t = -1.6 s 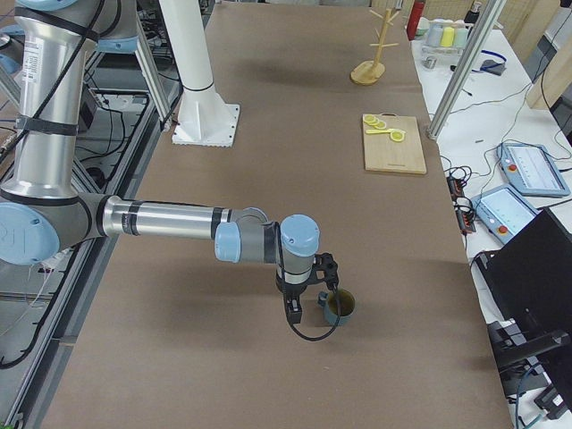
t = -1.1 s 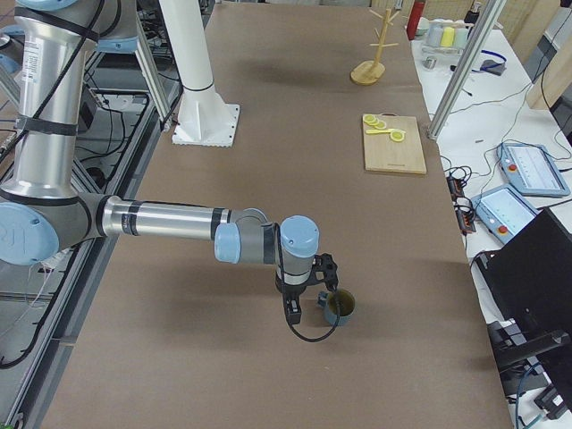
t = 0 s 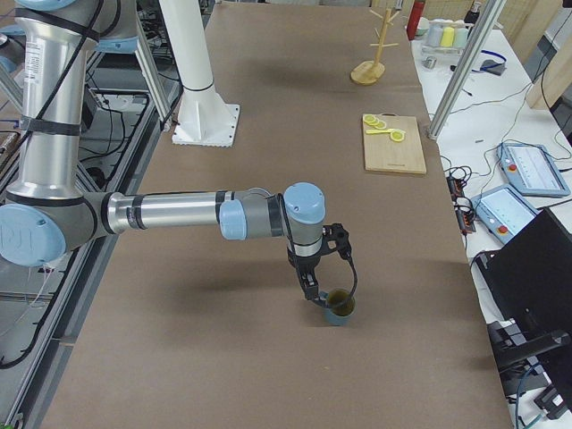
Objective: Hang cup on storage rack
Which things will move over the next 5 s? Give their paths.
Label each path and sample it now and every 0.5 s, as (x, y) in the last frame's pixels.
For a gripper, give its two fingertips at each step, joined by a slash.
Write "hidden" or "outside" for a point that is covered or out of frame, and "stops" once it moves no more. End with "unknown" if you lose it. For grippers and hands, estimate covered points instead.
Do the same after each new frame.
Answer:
blue mug with yellow interior: (338, 307) (338, 307) (338, 307) (338, 307) (338, 307) (338, 307) (341, 301) (344, 293) (351, 280) (363, 257) (356, 222)
robot's right gripper: (300, 266)/(309, 295) (305, 254)/(315, 282) (314, 267)/(326, 296) (344, 293)/(357, 323) (342, 299)/(355, 328) (337, 299)/(349, 326) (337, 310)/(342, 323) (344, 310)/(344, 311) (356, 290)/(357, 291) (357, 267)/(357, 268) (349, 225)/(348, 226)

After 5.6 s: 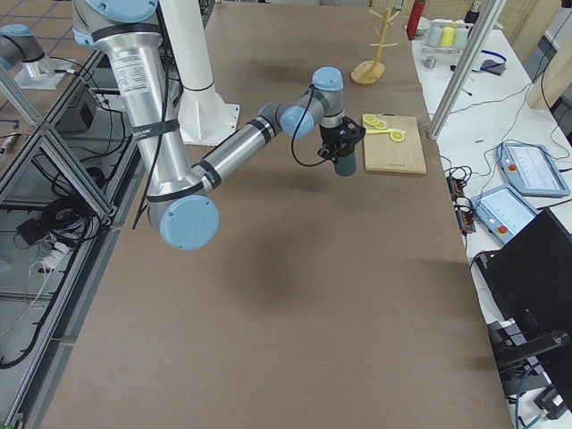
blue mug with yellow interior: (344, 161) (332, 138) (319, 117) (313, 121) (312, 122) (312, 123) hidden hidden (312, 123) stops
robot's left gripper: outside outside outside outside outside outside outside (339, 6)/(333, 12) (337, 30)/(328, 34) (333, 59)/(323, 65) (329, 85)/(319, 92)
robot's right gripper: (336, 163)/(335, 164) (318, 133)/(317, 133) (311, 117)/(310, 118) (305, 113)/(303, 114) (308, 111)/(301, 114) (324, 106)/(306, 115) (339, 128)/(325, 140) (356, 168)/(349, 185) (354, 214)/(354, 238) (338, 263)/(340, 293) (325, 292)/(325, 324)

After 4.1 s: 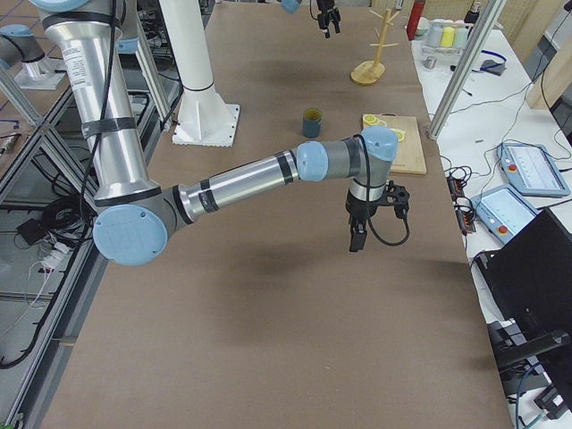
robot's left gripper: (337, 36)/(327, 41) (332, 66)/(322, 73) (328, 90)/(317, 97) (318, 103)/(306, 109) (317, 112)/(306, 118) (317, 115)/(308, 120) (317, 117)/(310, 121) (317, 119)/(312, 121) stops
robot's right gripper: (351, 226)/(353, 251) (333, 275)/(334, 305) (324, 293)/(324, 325) stops

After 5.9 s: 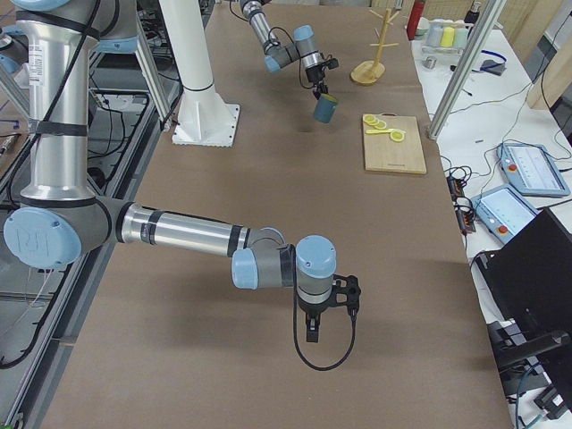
blue mug with yellow interior: (325, 108) (340, 87) (356, 66) (370, 50) (381, 43) (387, 41) (391, 34) (396, 27) stops
robot's left gripper: (326, 111)/(326, 111) (330, 98)/(330, 98) (341, 78)/(342, 77) (356, 62)/(357, 61) (366, 59)/(366, 58) (374, 52)/(375, 51) (383, 41)/(383, 40) (385, 36)/(386, 36) stops
robot's right gripper: (314, 303)/(313, 335) (314, 303)/(314, 335) (314, 301)/(314, 334) (316, 299)/(316, 331) (316, 280)/(316, 311) (315, 265)/(315, 294) (318, 263)/(318, 292) (320, 262)/(320, 291) stops

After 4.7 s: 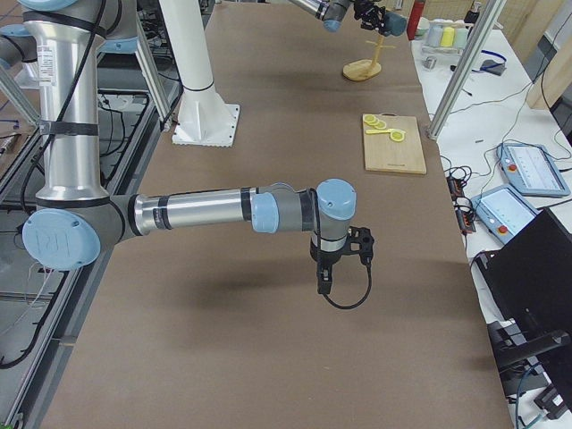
blue mug with yellow interior: (394, 24) (393, 27) (392, 30) (387, 28) (383, 27) stops
robot's left gripper: (382, 36)/(383, 35) (385, 34)/(386, 34) (380, 43)/(380, 43) (374, 43)/(374, 42) (368, 38)/(369, 38) (368, 39)/(368, 38) (369, 38)/(370, 38) (367, 39)/(373, 35) (361, 38)/(377, 26) (354, 30)/(371, 16) (339, 25)/(351, 12)

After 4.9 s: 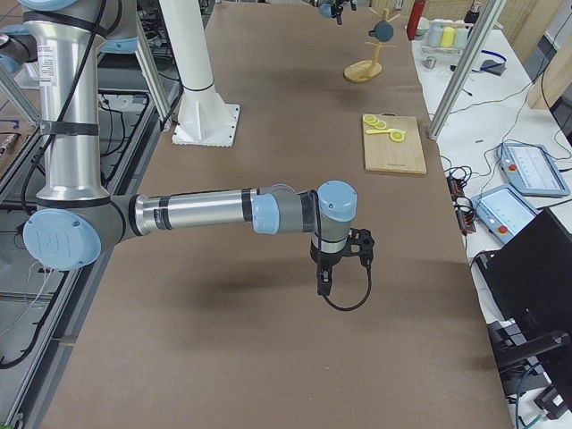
robot's left gripper: (340, 26)/(352, 13) (340, 6)/outside (341, 2)/outside outside outside outside outside outside outside/(326, 5) outside/(317, 4) outside/(314, 3)

